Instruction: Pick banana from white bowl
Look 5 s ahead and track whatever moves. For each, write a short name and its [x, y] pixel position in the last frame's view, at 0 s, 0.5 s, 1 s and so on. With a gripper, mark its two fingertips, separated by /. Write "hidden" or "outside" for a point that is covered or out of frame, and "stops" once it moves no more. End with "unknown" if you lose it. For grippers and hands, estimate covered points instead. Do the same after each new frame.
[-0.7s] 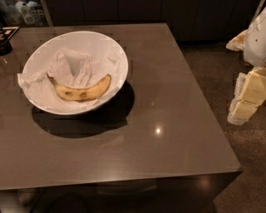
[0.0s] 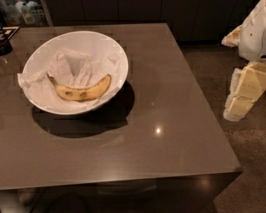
robot gripper: [231, 118]/[223, 42] [211, 111]/[196, 36] [190, 103]/[168, 30] [178, 100]/[158, 27] [146, 94]/[130, 26] [116, 91]/[100, 29] [105, 91]/[94, 34] [97, 95]/[92, 43] [92, 96]/[92, 51] [90, 95]/[91, 60] [89, 94]/[89, 68]

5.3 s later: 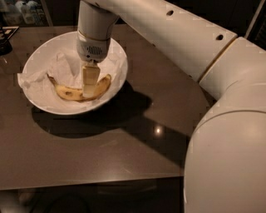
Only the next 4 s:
yellow banana: [81, 91] [82, 91] [82, 92] [82, 92] [81, 92] [81, 91] [79, 85] [75, 79] [71, 74]
robot gripper: [88, 96]/[88, 72] [88, 99]/[88, 77] [88, 103]/[88, 81] [87, 103]/[87, 84] [88, 102]/[87, 86] [88, 100]/[88, 86] [88, 95]/[87, 81] [87, 89]/[85, 74] [86, 85]/[84, 68]

